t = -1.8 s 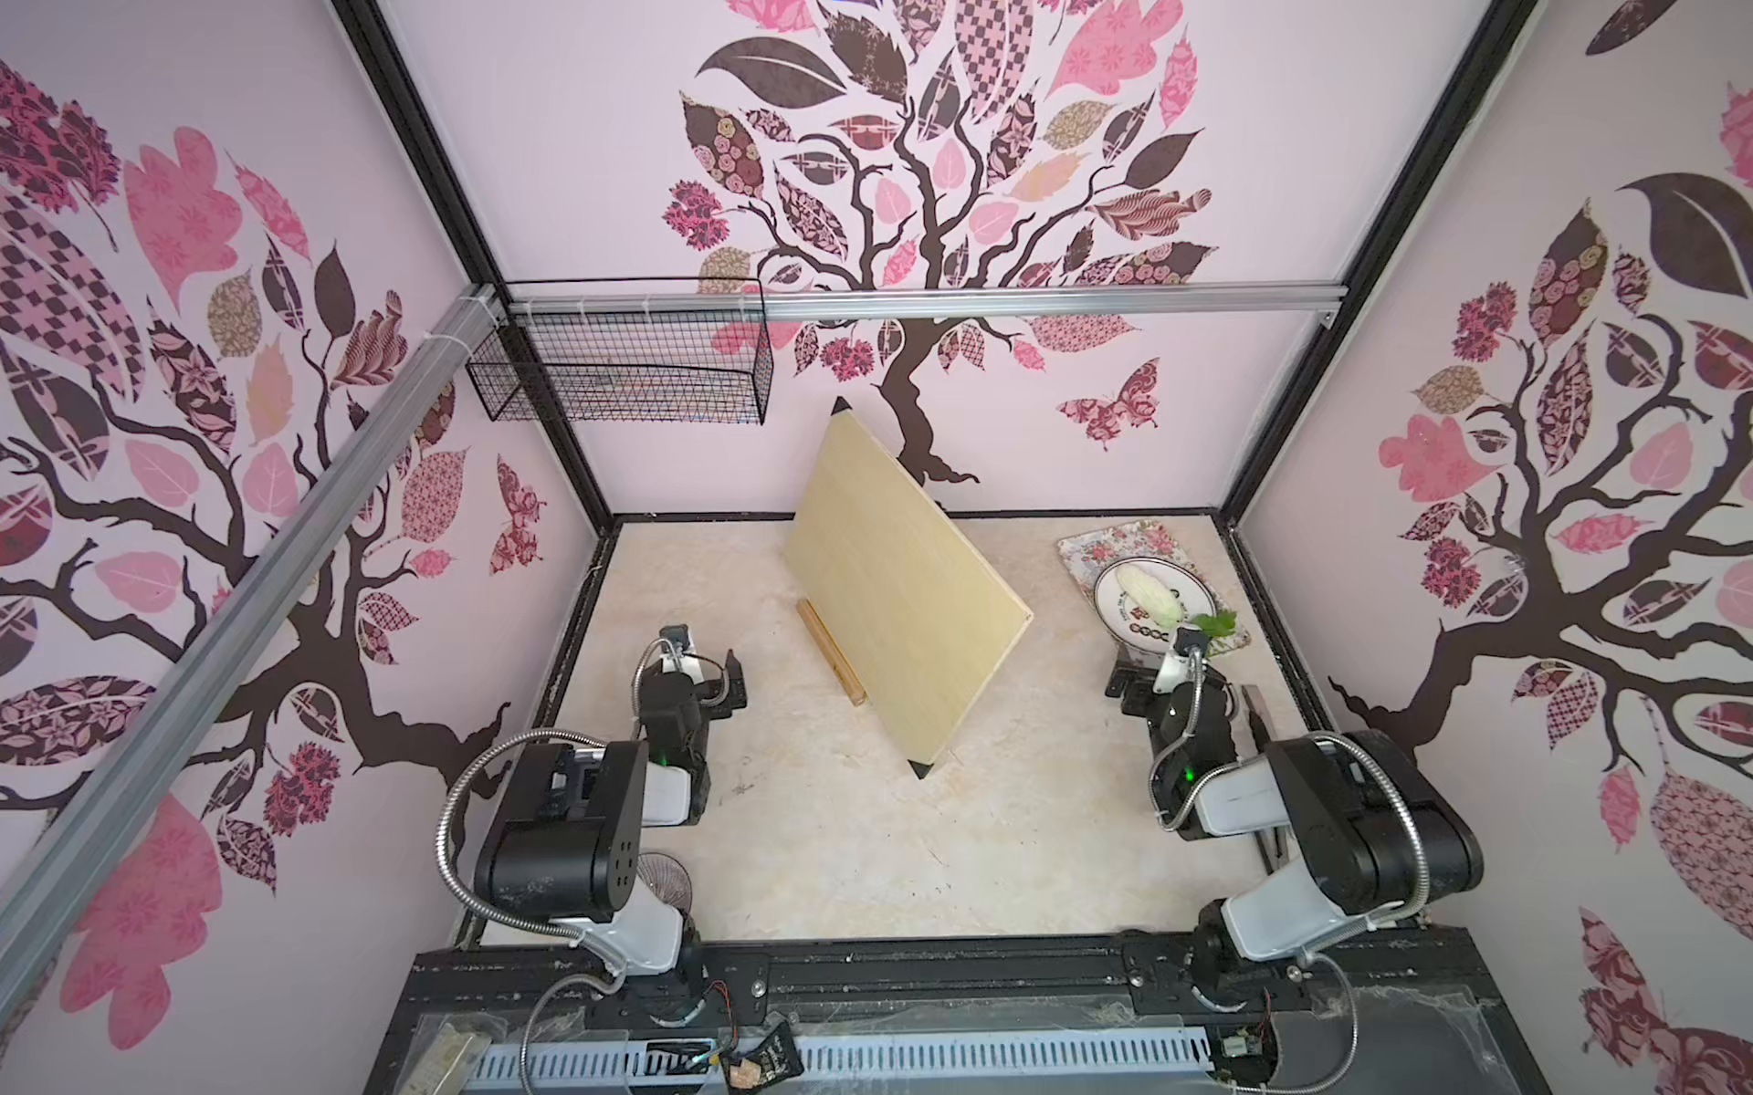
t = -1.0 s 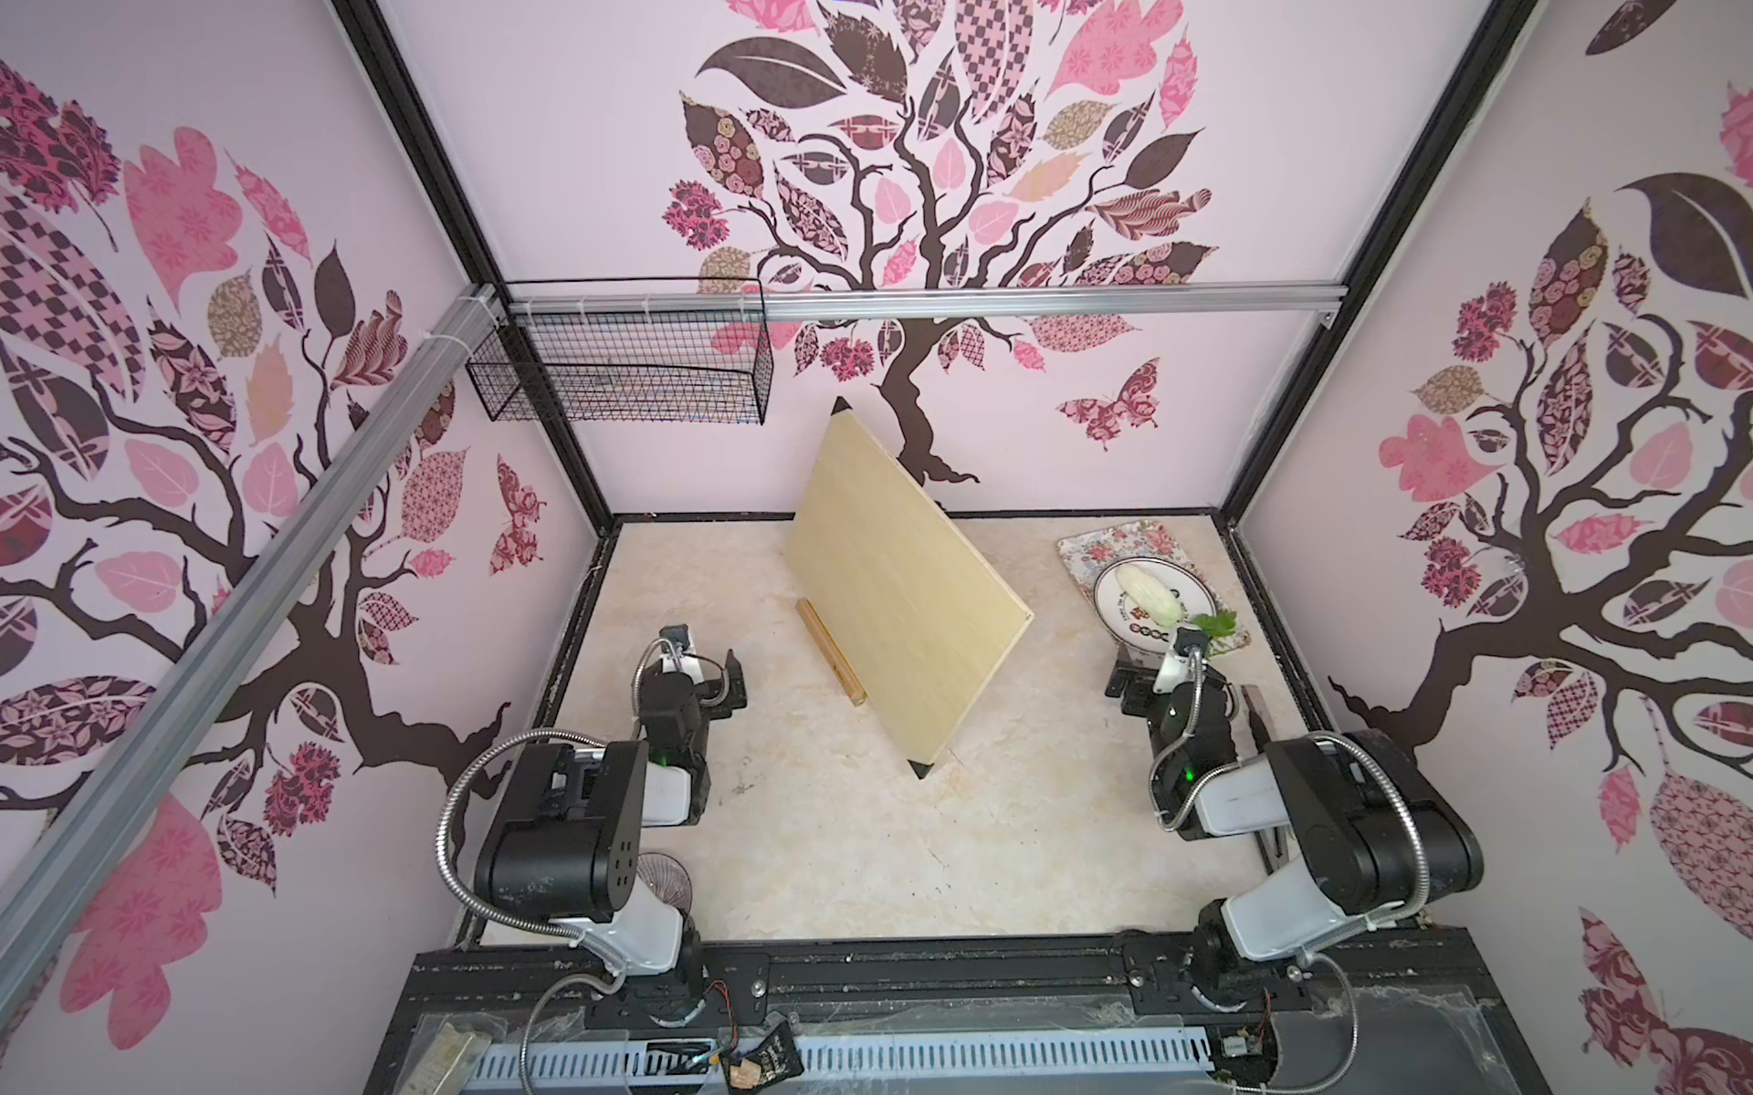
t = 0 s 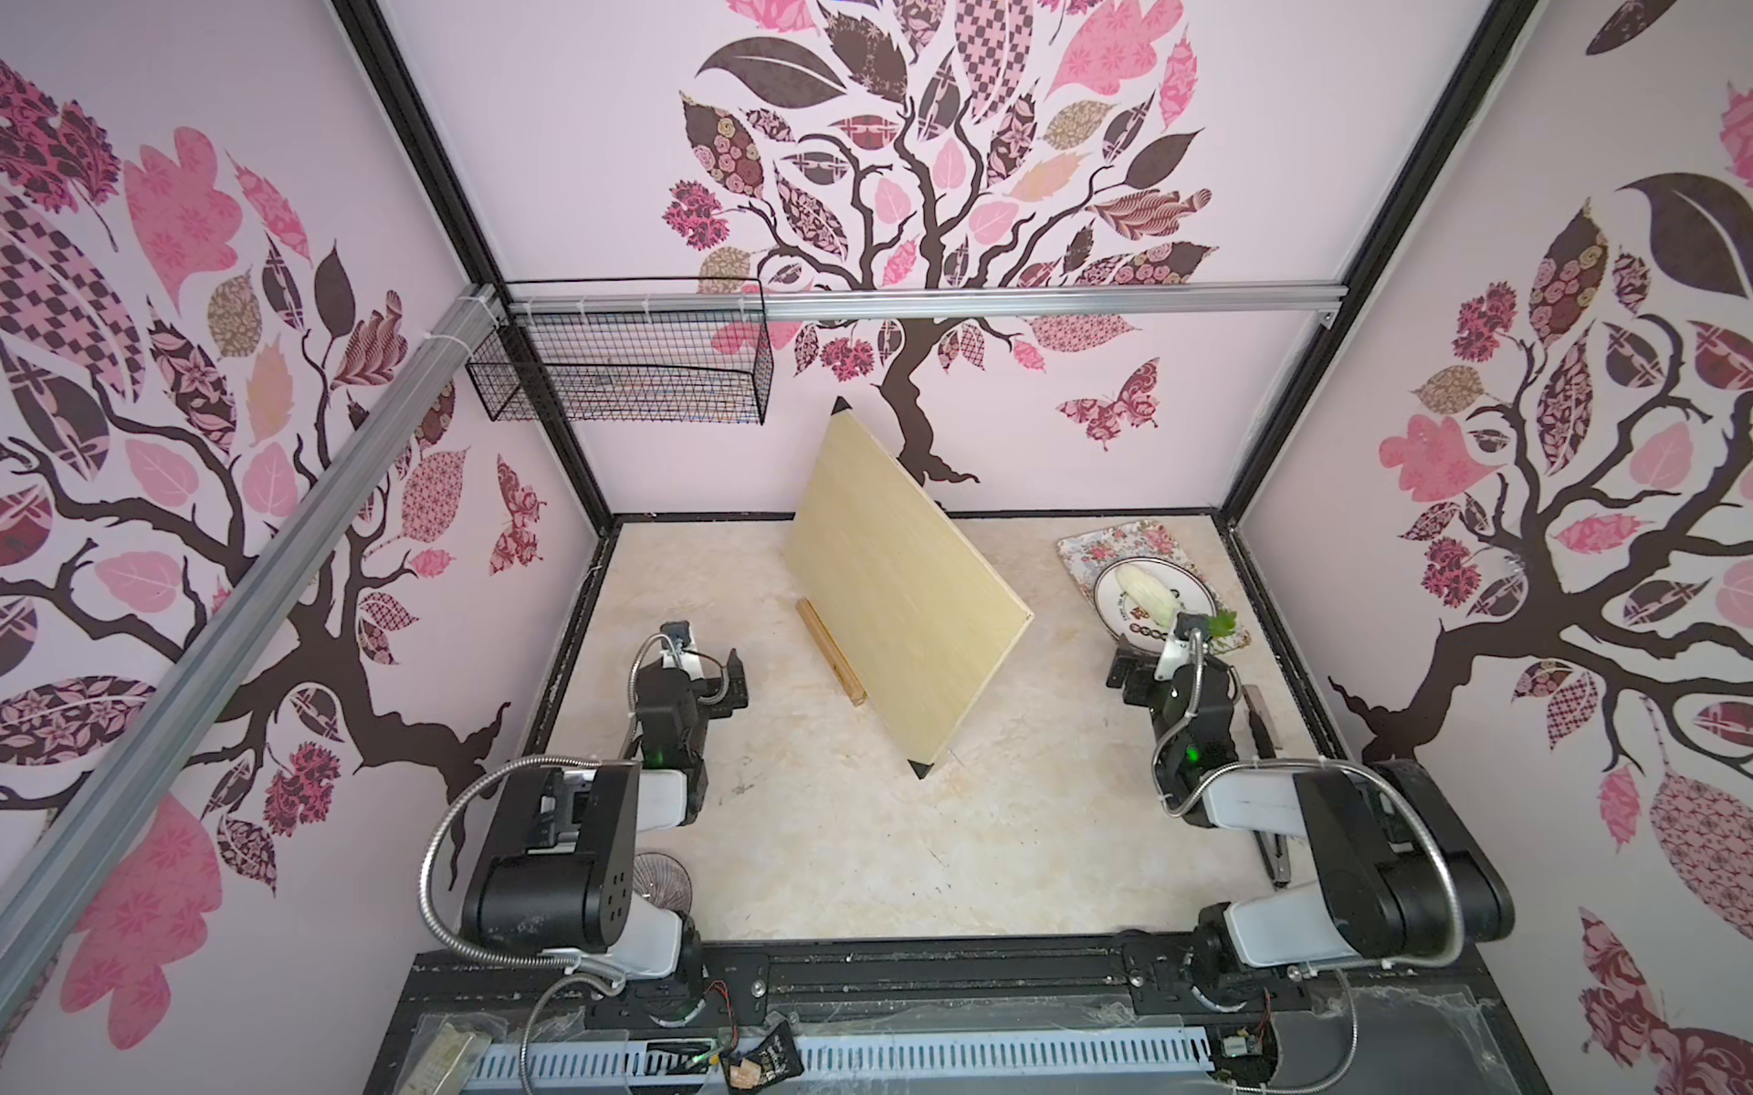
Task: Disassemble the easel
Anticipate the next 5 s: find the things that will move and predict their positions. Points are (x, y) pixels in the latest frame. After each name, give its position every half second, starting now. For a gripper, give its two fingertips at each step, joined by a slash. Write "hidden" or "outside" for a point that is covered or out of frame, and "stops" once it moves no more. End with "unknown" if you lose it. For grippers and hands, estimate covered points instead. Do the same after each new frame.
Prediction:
light plywood board with black corners: (898, 586) (898, 586) (898, 586) (900, 586) (919, 586) (950, 584) (969, 583) (976, 583) (991, 578) (989, 580) (962, 595)
small wooden easel: (871, 616) (871, 616) (871, 616) (873, 615) (899, 600) (931, 593) (945, 589) (951, 589) (956, 589) hidden hidden
robot's left gripper: (668, 659)/(734, 653) (680, 620)/(730, 606) (785, 669)/(810, 656) (827, 668)/(842, 659) (848, 647)/(857, 641) (880, 631)/(887, 627) (898, 638)/(905, 633) (900, 641)/(914, 634) (902, 627)/(924, 617) (849, 577)/(875, 564) (833, 598)/(851, 580)
robot's right gripper: (1127, 633)/(1196, 640) (1130, 524)/(1196, 536) (985, 470)/(1030, 472) (923, 499)/(960, 495) (936, 524)/(967, 519) (974, 514)/(997, 514) (998, 507)/(1006, 508) (1000, 501)/(1005, 502) (1016, 496)/(1021, 496) (1044, 512)/(1049, 513) (1013, 540)/(1016, 542)

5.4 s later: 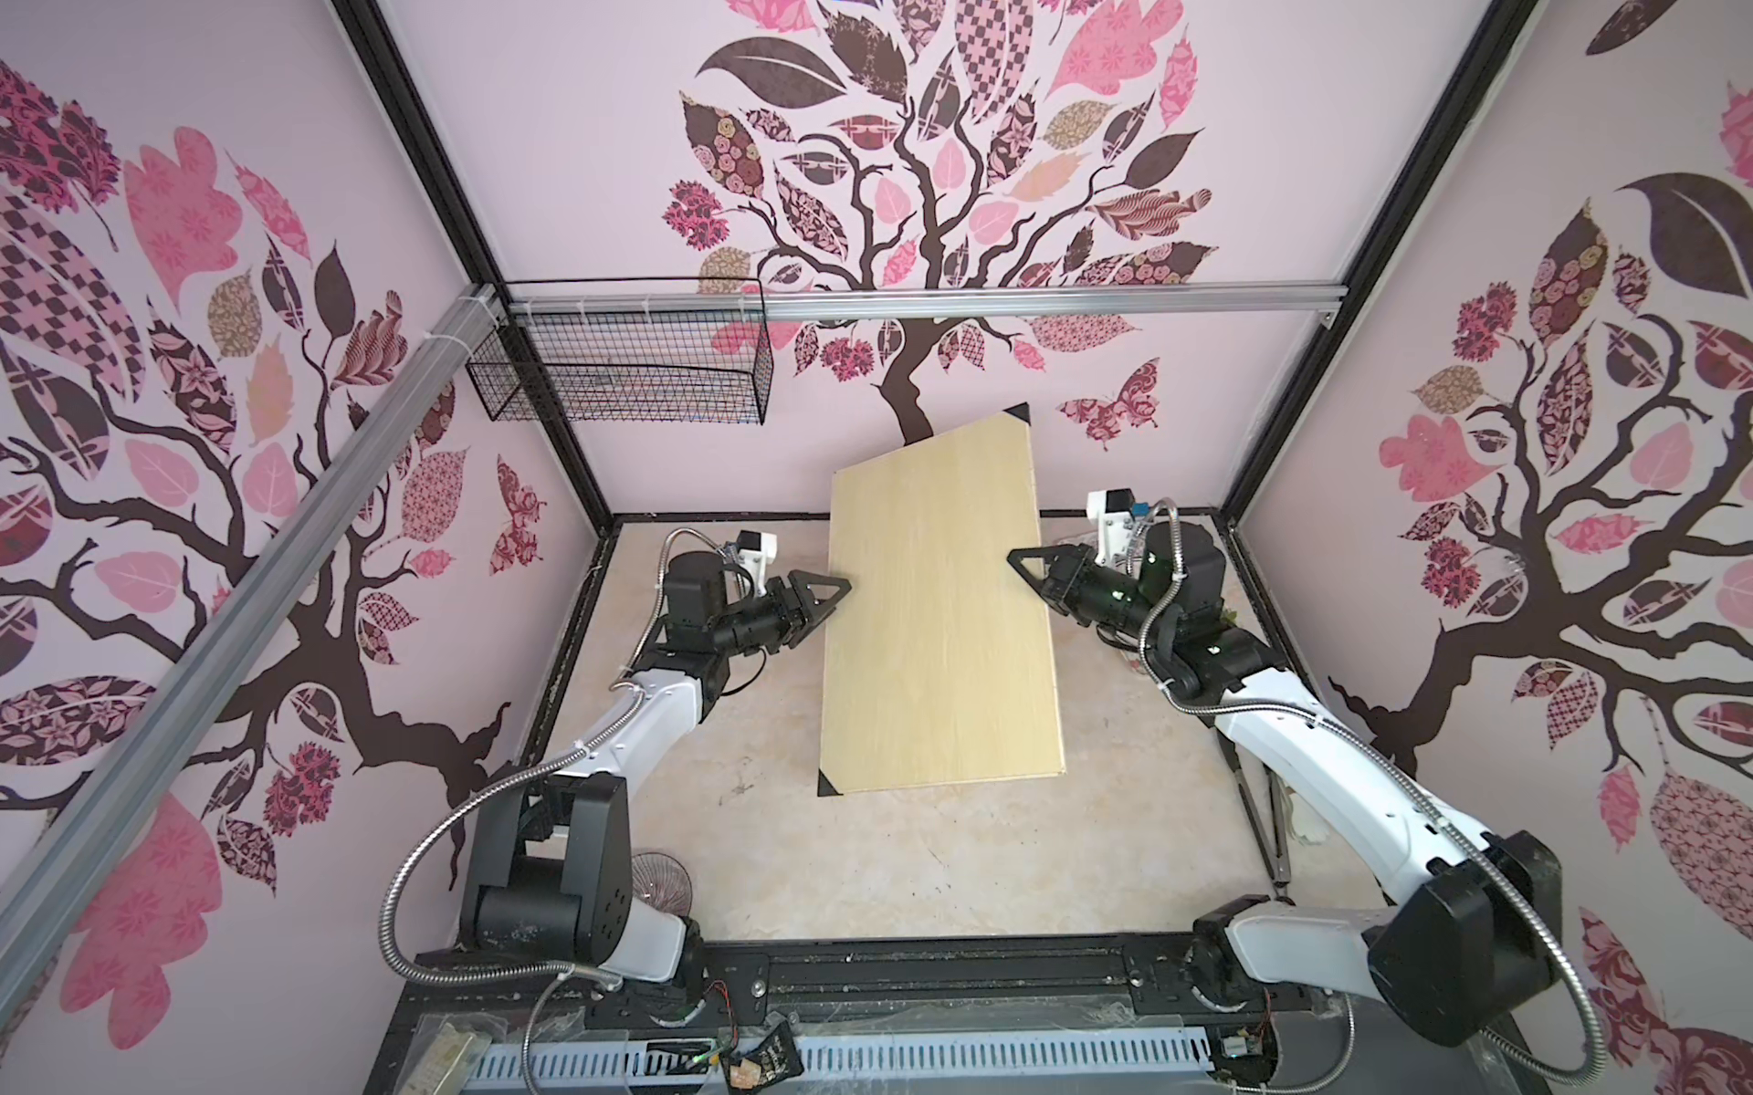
light plywood board with black corners: (939, 608) (934, 591) (924, 591) (915, 595) (913, 625) (898, 644) (824, 625) (744, 630) (700, 639) (693, 628) (706, 601)
robot's left gripper: (834, 605)/(849, 586) (812, 603)/(824, 583) (825, 580)/(828, 567) (827, 579)/(827, 570) (820, 621)/(820, 616) (814, 638)/(812, 634) (741, 641)/(739, 637) (672, 662)/(669, 658) (656, 691)/(654, 686) (655, 660)/(654, 655) (695, 629)/(694, 625)

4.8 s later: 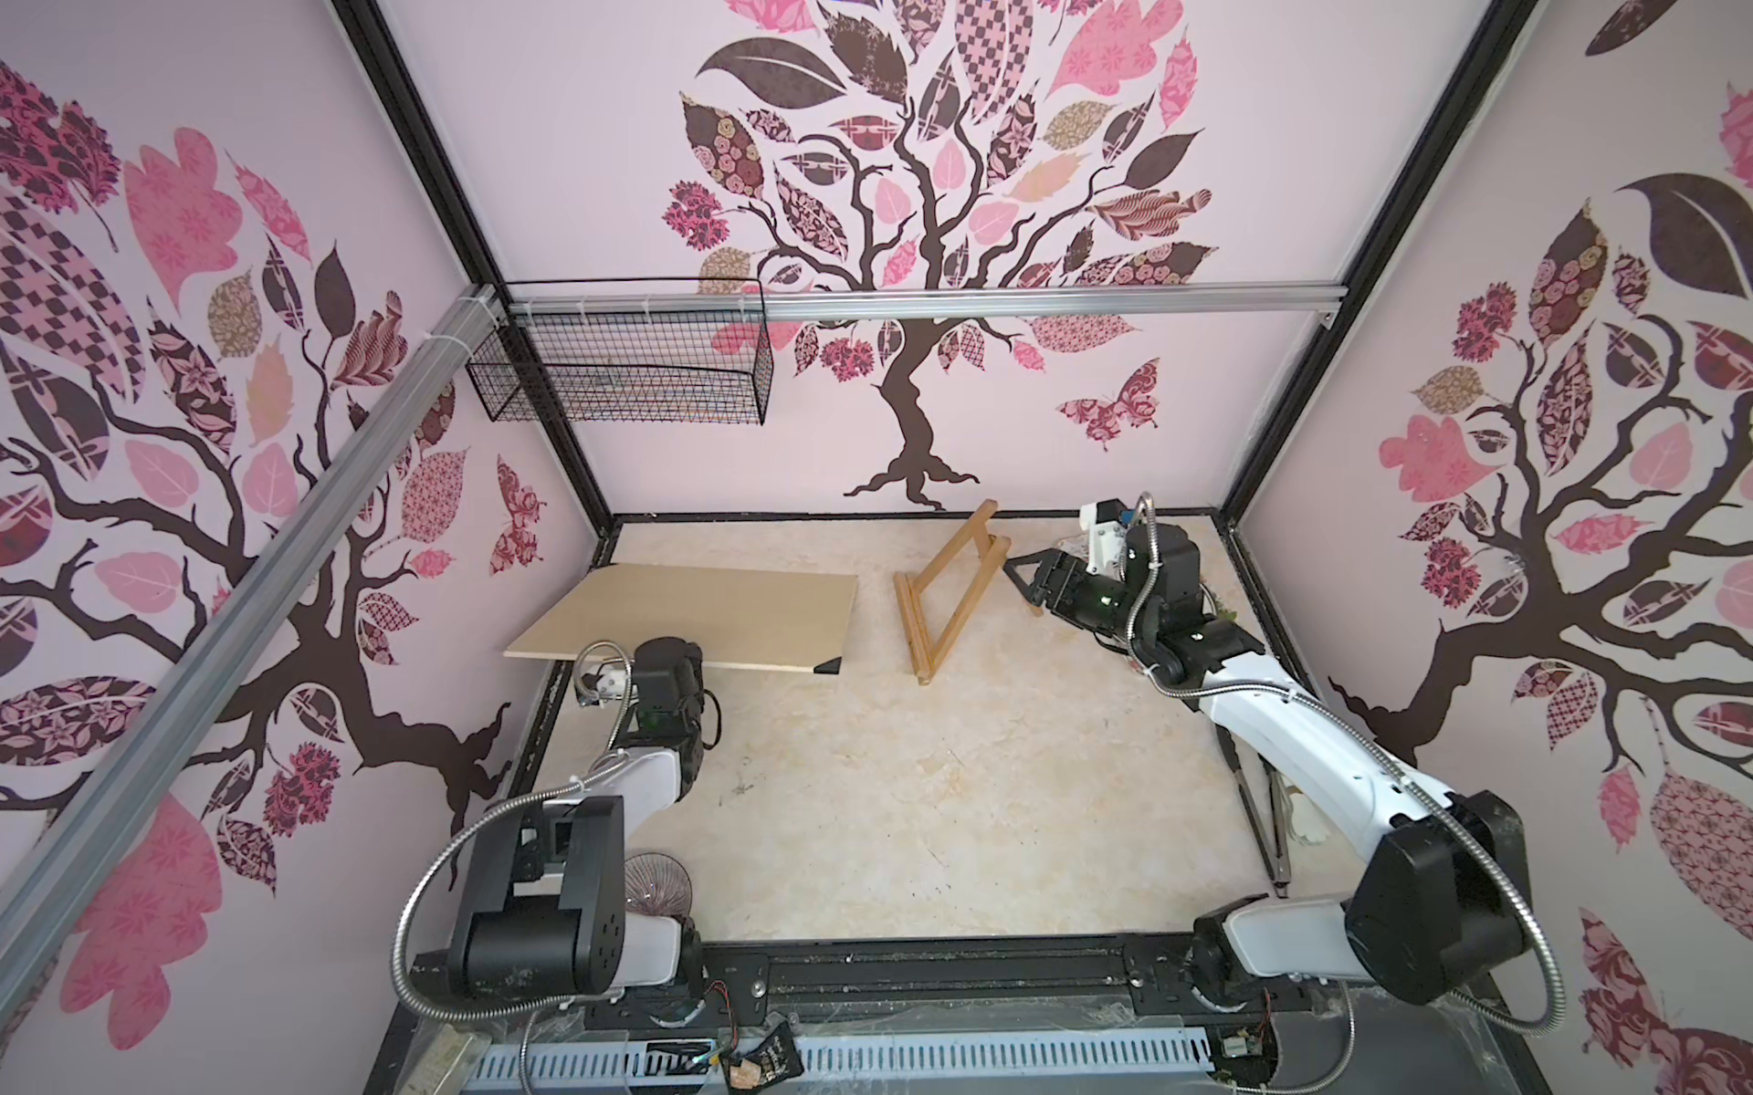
light plywood board with black corners: (696, 616) (717, 585) (729, 586) stops
robot's left gripper: (675, 646)/(675, 641) (706, 615)/(705, 611) (719, 641)/(717, 623) (715, 669)/(718, 636) (705, 672)/(713, 632) (769, 649)/(794, 620) (878, 618)/(914, 620) (938, 598)/(966, 616) (971, 585)/(990, 600) (981, 610)/(989, 617) (984, 630)/(992, 638)
robot's right gripper: (1005, 562)/(1033, 575) (1007, 570)/(1037, 582) (1010, 577)/(1043, 588) (1015, 574)/(1048, 585) (1029, 589)/(1063, 598) (1018, 604)/(1052, 613) (1005, 563)/(1043, 572) (1025, 562)/(1064, 569) (1045, 582)/(1077, 587) (1042, 615)/(1080, 617) (1019, 647)/(1054, 644)

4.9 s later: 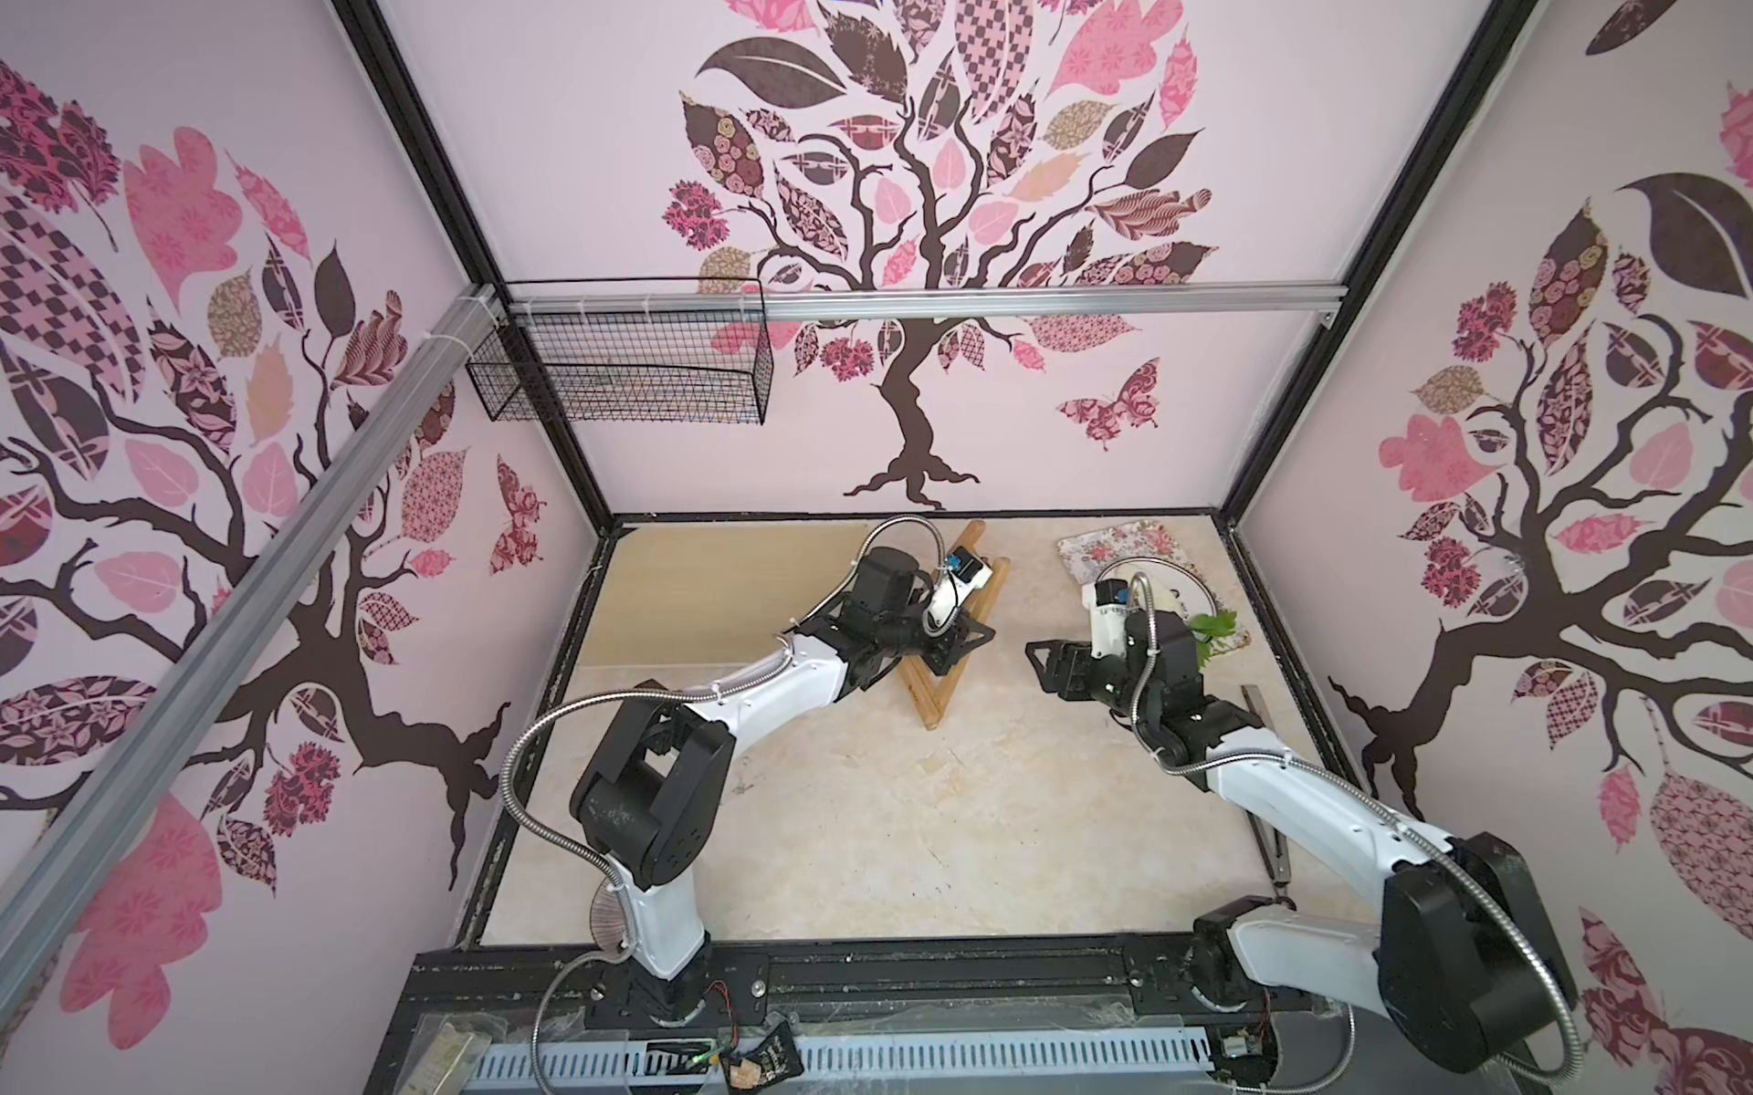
small wooden easel: (950, 624) (956, 616) (972, 600) (975, 580) (972, 578) (965, 582) (956, 598) (953, 611) (942, 621) (929, 632) (918, 643)
robot's left gripper: (983, 626)/(991, 634) (992, 621)/(999, 630) (1009, 600)/(1018, 610) (1015, 574)/(1025, 583) (1013, 566)/(1024, 574) (1011, 565)/(1022, 574) (977, 560)/(1013, 600) (890, 549)/(935, 600) (874, 554)/(907, 607) (918, 553)/(930, 601) (931, 572)/(934, 594)
robot's right gripper: (1026, 645)/(1061, 643) (996, 661)/(1036, 646) (986, 667)/(1025, 640) (990, 639)/(1029, 613) (977, 609)/(996, 595) (981, 604)/(990, 596) (977, 619)/(985, 611) (976, 640)/(982, 631) (973, 645)/(978, 635) (967, 653)/(970, 641) (957, 664)/(958, 652)

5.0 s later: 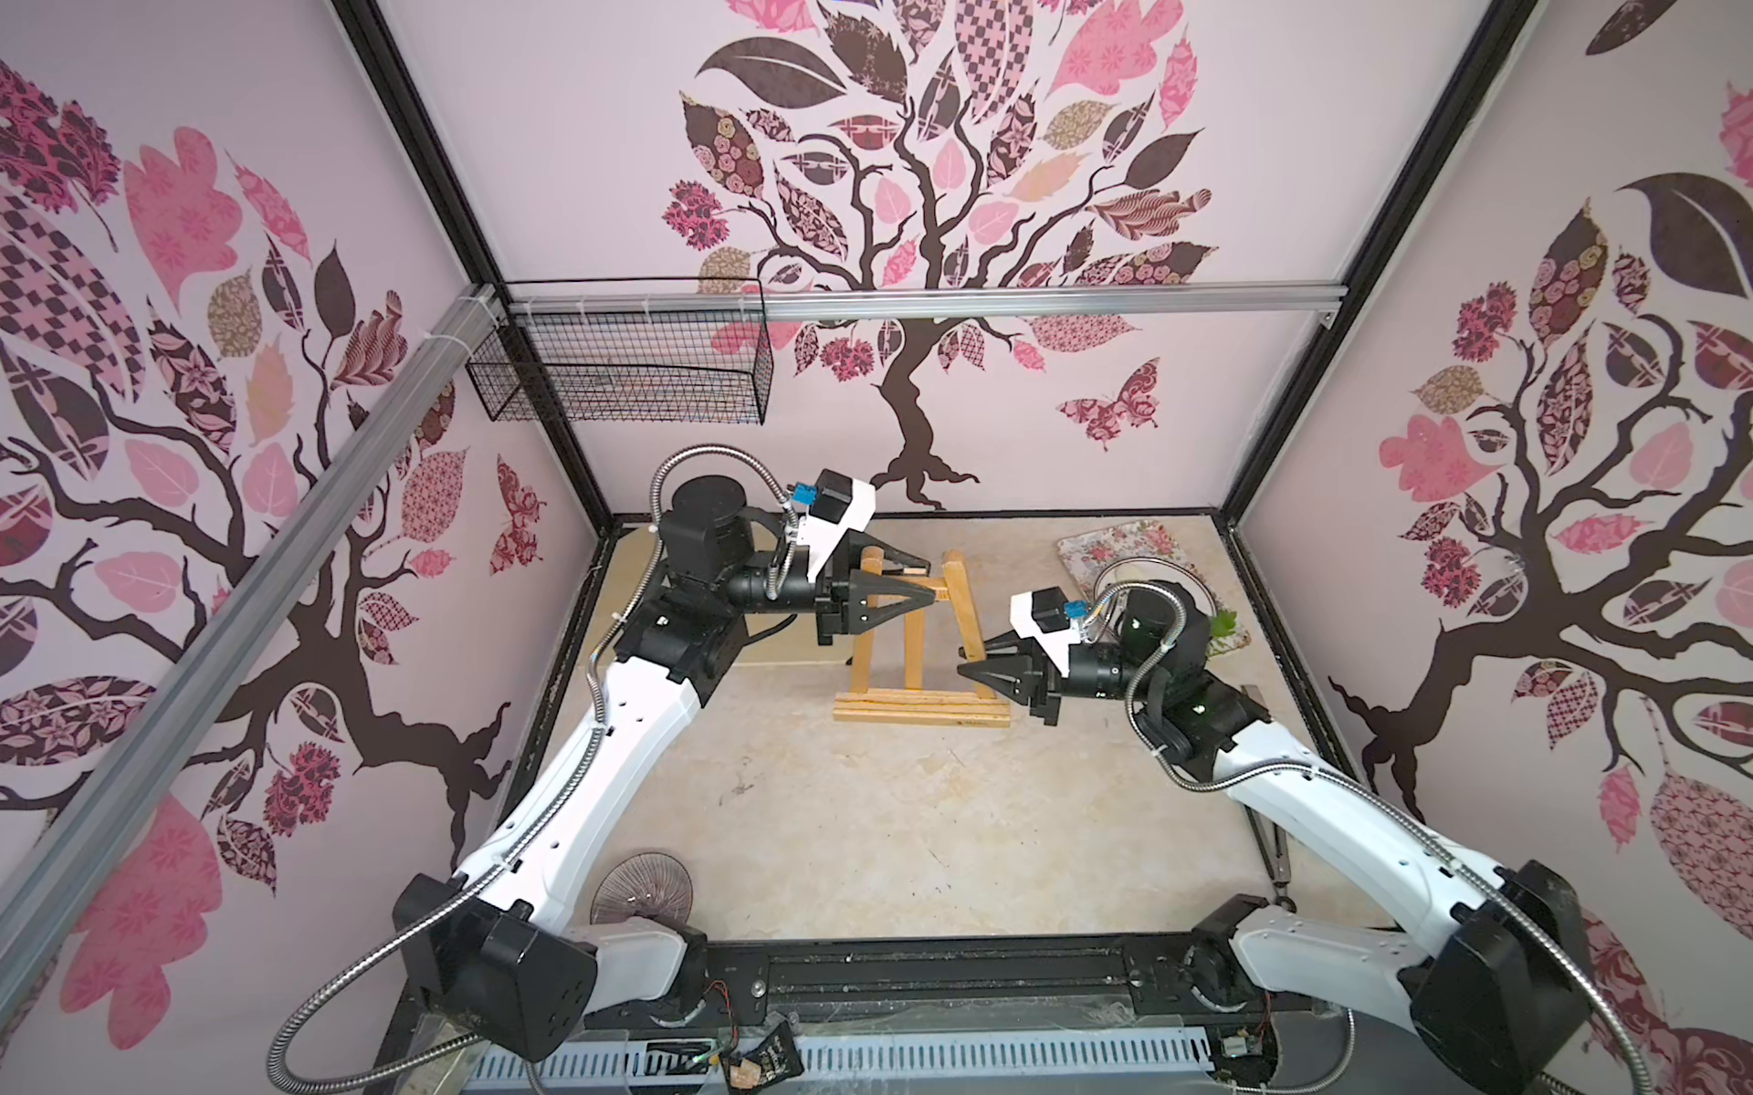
small wooden easel: (918, 643) (924, 656) (926, 676) (941, 643) (942, 610) stops
robot's left gripper: (931, 572)/(934, 594) (926, 568)/(934, 583) (924, 589)/(934, 593) (941, 574)/(950, 574) (935, 540)/(941, 539) (926, 545)/(931, 542) (919, 539)/(924, 536) (907, 533)/(921, 531) (898, 541)/(924, 541) (885, 514)/(918, 517) (864, 512)/(902, 518)
robot's right gripper: (957, 664)/(958, 652) (962, 654)/(982, 606) (998, 656)/(1034, 609) (1021, 602)/(1066, 585) (1010, 593)/(1053, 585) (994, 591)/(1034, 585) (990, 591)/(1029, 586) (988, 590)/(1027, 585) (990, 595)/(1029, 590) (997, 593)/(1037, 587) (1033, 585)/(1080, 577)

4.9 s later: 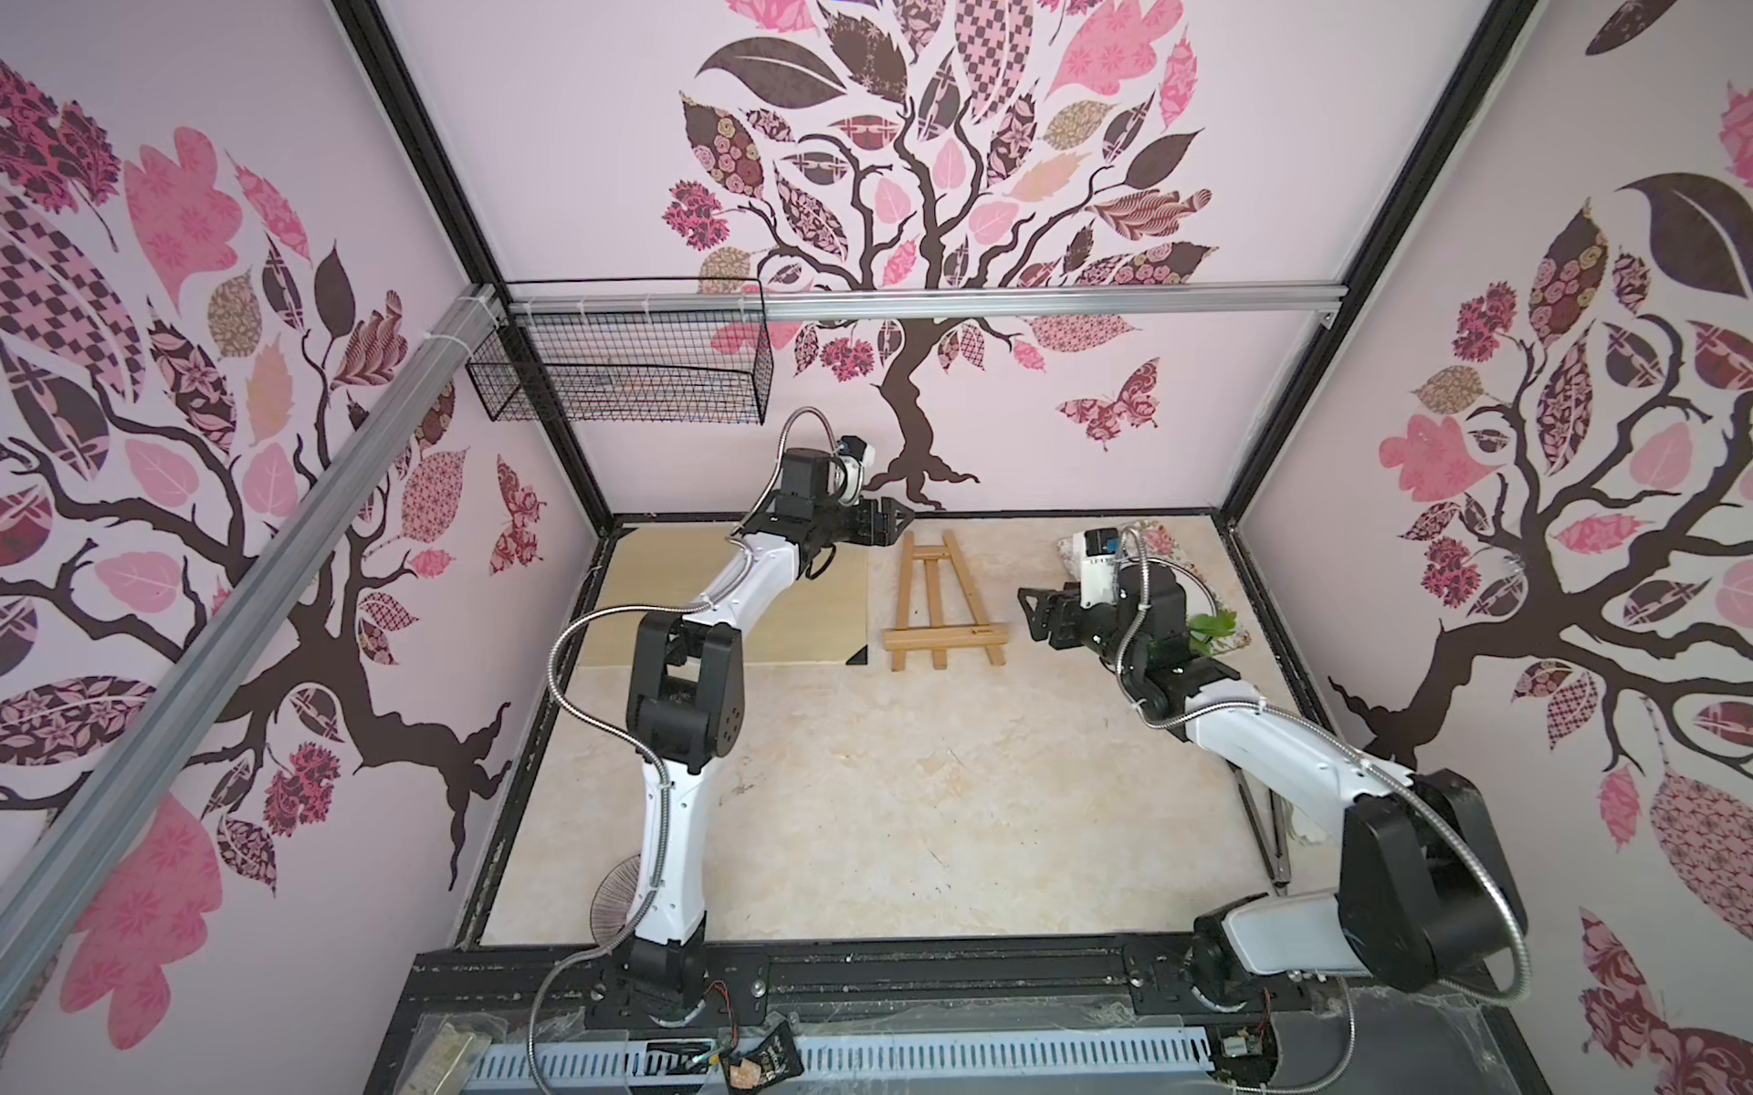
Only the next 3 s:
robot's left gripper: (872, 509)/(909, 514) (803, 538)/(853, 546) (682, 602)/(757, 603) (650, 675)/(720, 671) (659, 660)/(726, 652) stops
robot's right gripper: (1022, 587)/(1066, 580) (1086, 592)/(1151, 585) (1131, 618)/(1209, 627) (1136, 656)/(1210, 669) (1121, 656)/(1192, 664) (1117, 646)/(1187, 651) (1115, 648)/(1181, 650)

